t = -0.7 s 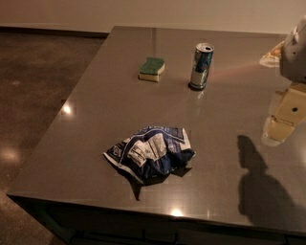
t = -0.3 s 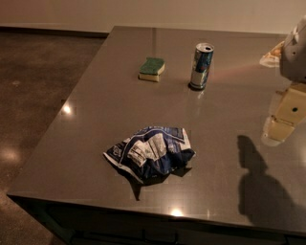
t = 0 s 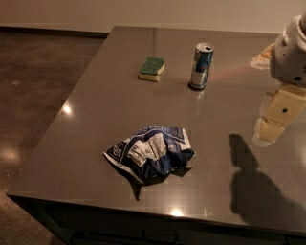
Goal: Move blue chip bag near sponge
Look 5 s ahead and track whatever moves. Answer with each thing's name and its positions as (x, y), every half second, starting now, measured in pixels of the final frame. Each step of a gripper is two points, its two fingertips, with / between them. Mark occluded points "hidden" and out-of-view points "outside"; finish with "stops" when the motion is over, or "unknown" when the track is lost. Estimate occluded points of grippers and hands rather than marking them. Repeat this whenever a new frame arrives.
blue chip bag: (151, 153) (151, 153) (151, 153) (151, 153) (151, 153) (149, 154) (145, 146) (139, 131) (132, 110) (130, 93) (137, 86)
robot gripper: (261, 144)/(252, 65) (231, 159)/(218, 80) (205, 172)/(190, 93) (185, 181)/(170, 104) (174, 179)/(162, 116) (165, 171)/(158, 129) (158, 149)/(154, 128) (152, 126)/(149, 116) (144, 106)/(143, 96) (141, 90)/(141, 81) (149, 83)/(148, 75)

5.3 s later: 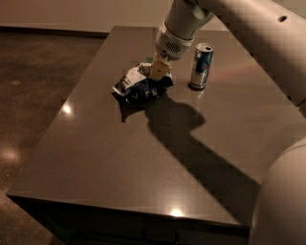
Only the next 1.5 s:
blue chip bag: (143, 83) (149, 85) (152, 85) (153, 85)
robot gripper: (154, 79)/(153, 72) (160, 81)/(159, 73) (163, 91)/(161, 70) (163, 100)/(162, 67)

